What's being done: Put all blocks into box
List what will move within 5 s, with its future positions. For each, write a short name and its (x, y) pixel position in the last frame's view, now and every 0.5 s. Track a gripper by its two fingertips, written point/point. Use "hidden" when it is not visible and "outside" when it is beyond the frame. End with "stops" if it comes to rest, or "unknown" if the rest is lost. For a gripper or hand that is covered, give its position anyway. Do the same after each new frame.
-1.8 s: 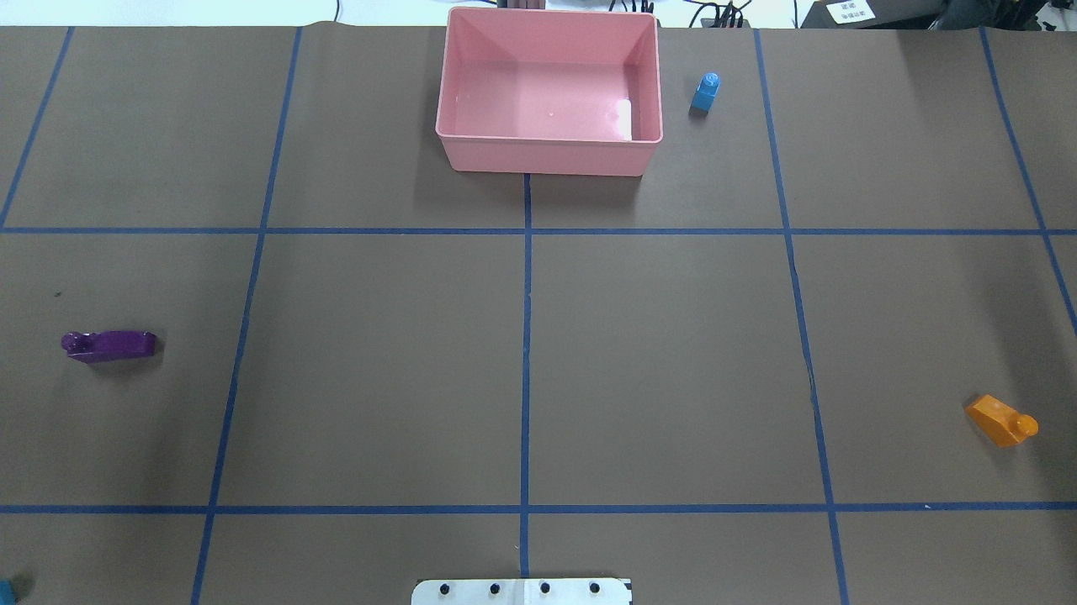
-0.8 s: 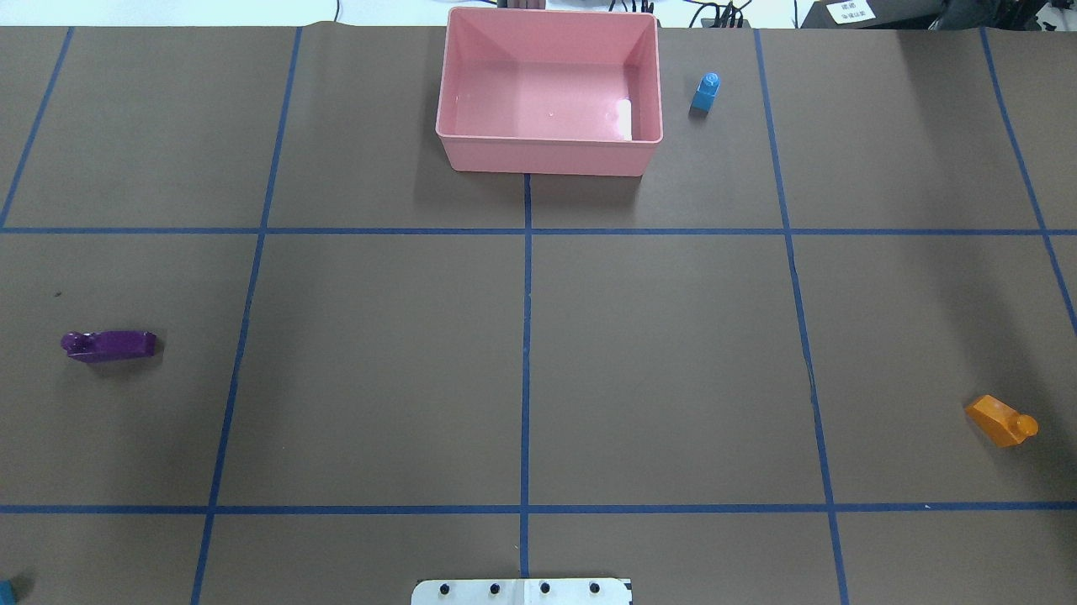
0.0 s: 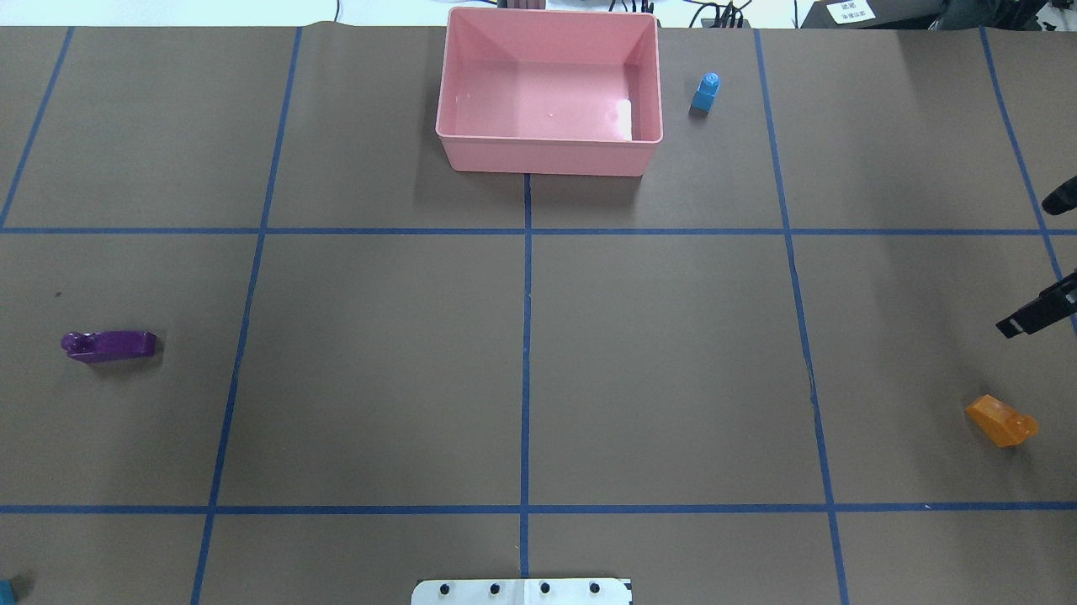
orange block: (1001, 420) (1001, 420) (1008, 414) (1016, 407) (1039, 375) (1049, 290) (1003, 201) (927, 120) (869, 87) (807, 55) (744, 25)
robot's left gripper: outside outside outside outside outside/(40, 183) (47, 192)/(90, 232) (47, 237)/(73, 285) (69, 291)/(85, 342) (92, 319)/(104, 369) (98, 329)/(109, 379) (99, 332)/(111, 379)
robot's right gripper: (996, 333)/(1037, 304) (987, 407)/(1026, 374) (976, 436)/(1012, 402) (987, 440)/(1004, 423) (1020, 406)/(1036, 394) (1038, 328)/(1058, 321) (982, 222)/(1005, 220) (899, 129)/(924, 130) (830, 106)/(855, 108) (780, 73)/(806, 76) (712, 30)/(736, 32)

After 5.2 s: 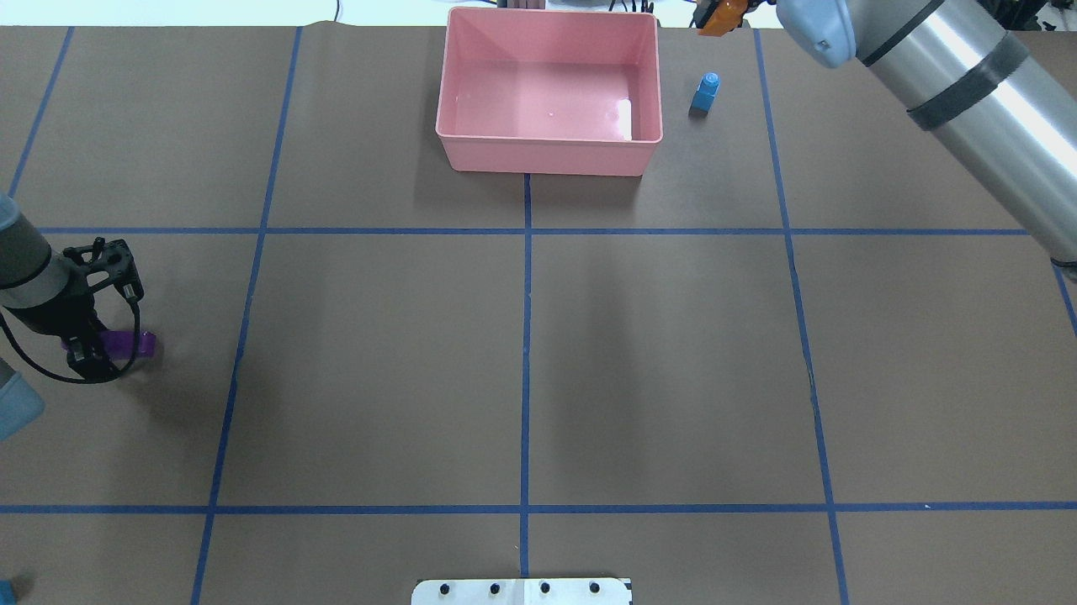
orange block: (722, 15) (695, 18) (642, 32) (596, 104) (609, 104) stops
purple block: (109, 346) (114, 346) (122, 341) (128, 302) (206, 199) (319, 103) (406, 89) (492, 75) (504, 85) (511, 104) (520, 114)
robot's left gripper: (102, 335)/(114, 376) (112, 344)/(121, 361) (119, 342)/(129, 360) (128, 301)/(140, 317) (205, 211)/(225, 220) (322, 112)/(345, 110) (430, 53)/(453, 47) (490, 75)/(513, 69) (497, 92)/(519, 86) (492, 83)/(514, 78) (478, 83)/(529, 71)
robot's right gripper: (697, 26)/(722, 29) (676, 28)/(700, 30) (624, 44)/(646, 43) (588, 78)/(616, 75) (583, 42)/(646, 45) (683, 40)/(746, 39) (753, 71)/(812, 57) (741, 72)/(797, 63) (718, 59)/(775, 57) (695, 73)/(748, 75) (690, 81)/(738, 83)

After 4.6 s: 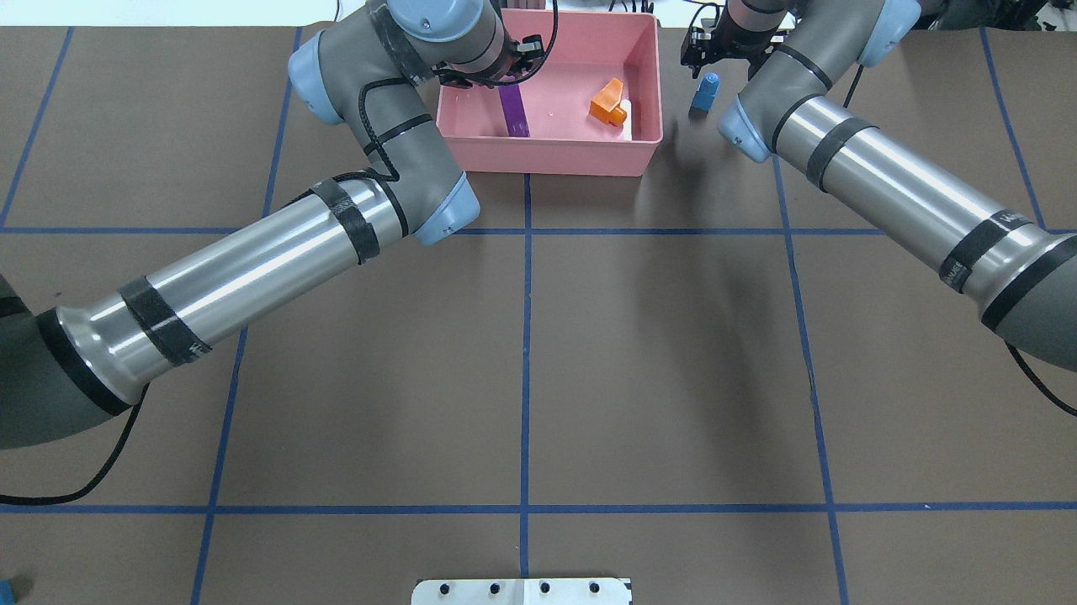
purple block: (513, 109) (523, 115) (532, 121) stops
small blue block: (705, 92) (705, 92) (705, 92) (706, 90) (707, 89) hidden (656, 7) (622, 26) (532, 69) stops
robot's left gripper: (491, 82)/(515, 76) (475, 83)/(532, 70) (474, 83)/(533, 70) (476, 81)/(535, 68) (482, 74)/(542, 59) (472, 56)/(536, 41) (398, 43)/(468, 43) (289, 108)/(357, 124) (161, 203)/(228, 230) (46, 287)/(114, 320) outside/(38, 415)
robot's right gripper: (693, 75)/(744, 78) (688, 84)/(734, 85) (683, 91)/(727, 91) (687, 99)/(722, 99) (688, 85)/(708, 85) (683, 10)/(705, 13) (639, 11)/(662, 14) (598, 35)/(622, 36) (571, 27)/(630, 29) (615, 10)/(681, 13) (762, 65)/(836, 60)

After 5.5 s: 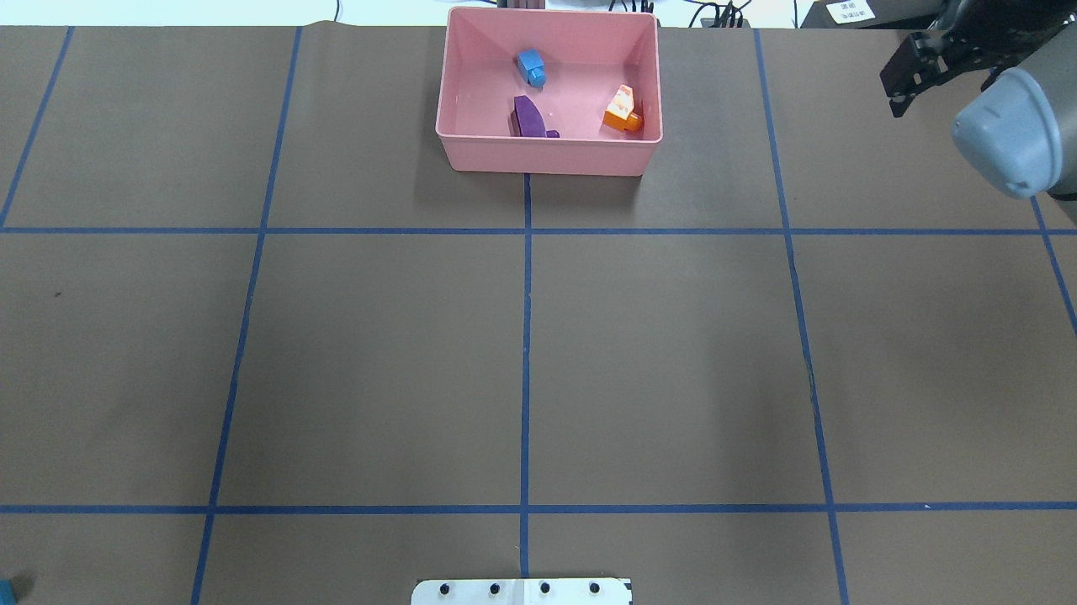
long blue block: (3, 593) (3, 593) (3, 593) (3, 593) (3, 593) (7, 595) (12, 599) (23, 597) (80, 532) (165, 417) (227, 344)
robot's left gripper: outside outside outside outside outside outside outside outside (71, 528)/(85, 539) (169, 393)/(186, 398) (236, 320)/(256, 324)
robot's right gripper: (894, 115)/(977, 103) (997, 174)/outside outside outside outside outside outside outside outside outside outside

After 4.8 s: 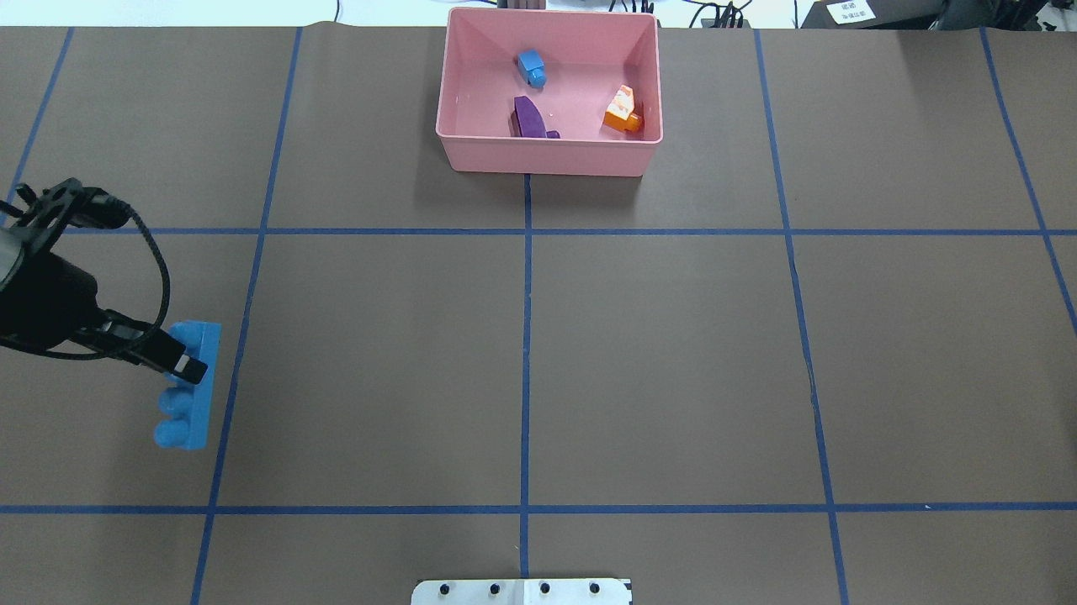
long blue block: (188, 385) (263, 304) (294, 264) (342, 211) (369, 176) (382, 160) (438, 138) (506, 112) (542, 96) (552, 103) (562, 109)
robot's left gripper: (202, 352)/(221, 357) (264, 281)/(284, 283) (311, 230)/(333, 231) (356, 184)/(379, 184) (357, 166)/(380, 166) (370, 151)/(393, 151) (403, 130)/(427, 128) (507, 91)/(532, 84) (515, 67)/(537, 58) (517, 55)/(537, 44) (492, 80)/(539, 54)

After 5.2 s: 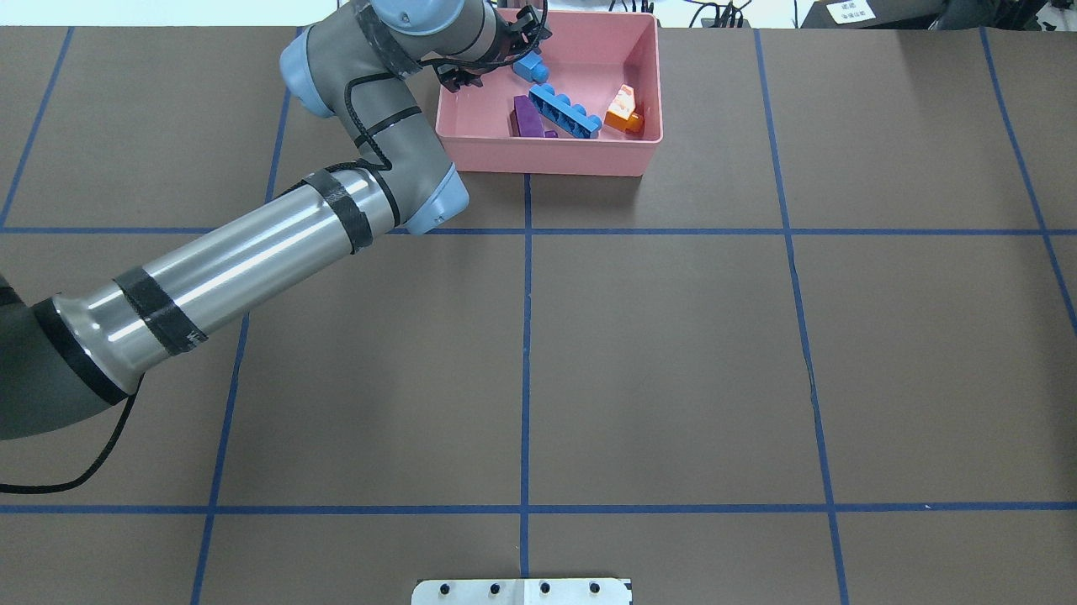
green block: hidden hidden hidden (811, 19) (643, 31) (596, 74) (619, 136) stops
robot's left gripper: (476, 80)/(529, 50) (373, 47)/(424, 12) (239, 8)/outside (111, 4)/outside outside (25, 3)/outside outside/(56, 20) outside outside outside outside
robot's right gripper: outside outside outside (799, 18)/(825, 16) (623, 27)/(646, 28) (585, 44)/(621, 45) (639, 39)/(703, 39) (833, 92)/(897, 80) (963, 138)/(1033, 129) outside outside

